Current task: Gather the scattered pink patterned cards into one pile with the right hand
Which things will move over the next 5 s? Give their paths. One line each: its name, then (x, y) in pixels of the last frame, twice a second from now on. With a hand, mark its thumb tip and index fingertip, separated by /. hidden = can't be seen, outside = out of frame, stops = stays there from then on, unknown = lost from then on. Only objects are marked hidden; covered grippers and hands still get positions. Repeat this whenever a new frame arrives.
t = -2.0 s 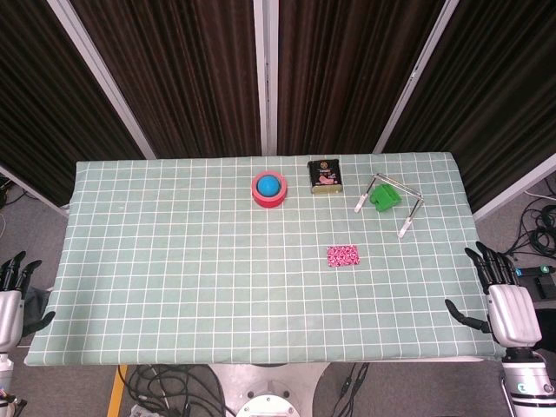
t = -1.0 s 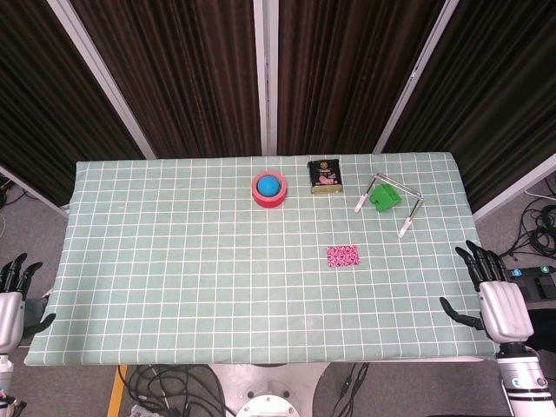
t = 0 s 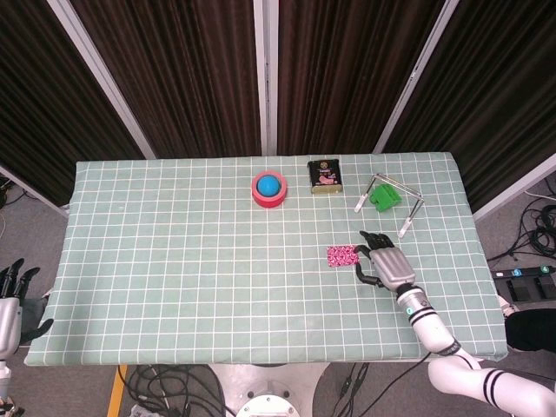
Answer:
pink patterned card: (343, 255) (343, 255) (343, 268) (345, 281) stops
pink patterned card: (343, 255) (343, 255) (343, 261) (344, 266) (344, 266) (344, 266) (344, 266) (341, 266) (331, 265) (329, 265) (319, 264)
right robot hand: (358, 263)/(354, 251) (343, 260)/(341, 249) (344, 273)/(340, 261) (349, 283)/(346, 270) (356, 273)/(354, 261) (339, 276)/(336, 264) (351, 273)/(349, 262) (359, 276)/(357, 265) (346, 276)/(342, 264) (350, 275)/(347, 264) (338, 277)/(335, 266)

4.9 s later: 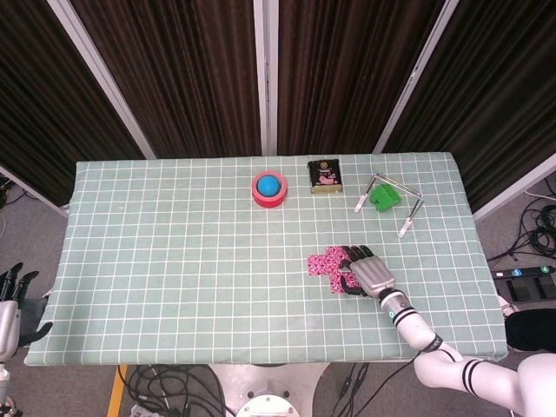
pink patterned card: (323, 264) (305, 263) (299, 262) stops
pink patterned card: (342, 255) (342, 255) (342, 255) (342, 255) (342, 255) (342, 255) (342, 254) (343, 265) (345, 281) stops
right robot hand: (342, 277)/(340, 266) (325, 274)/(324, 263) (333, 267)/(333, 246) (341, 266)/(335, 244) (344, 267)/(338, 243) (342, 267)/(339, 244) (341, 265)/(339, 244) (344, 276)/(341, 255) (345, 291)/(343, 270) stops

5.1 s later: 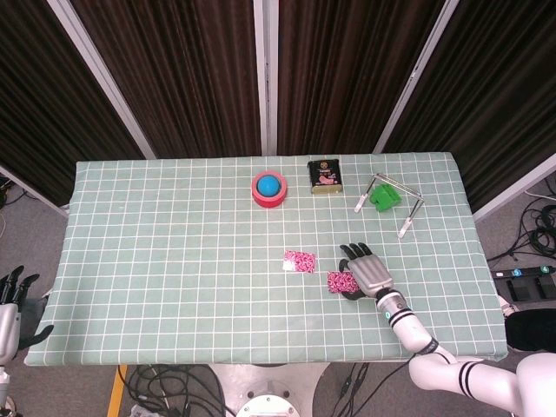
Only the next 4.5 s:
pink patterned card: (299, 262) (299, 262) (299, 262) (299, 262) (299, 262) (299, 261) (302, 259) (330, 267) (343, 278) (344, 281)
right robot hand: (342, 293)/(341, 271) (345, 293)/(341, 270) (346, 294)/(342, 268) (312, 278)/(311, 252) (299, 273)/(299, 249) (300, 273)/(297, 249) (306, 270)/(299, 248) (336, 279)/(327, 256) (349, 290)/(340, 266) (349, 293)/(341, 269)

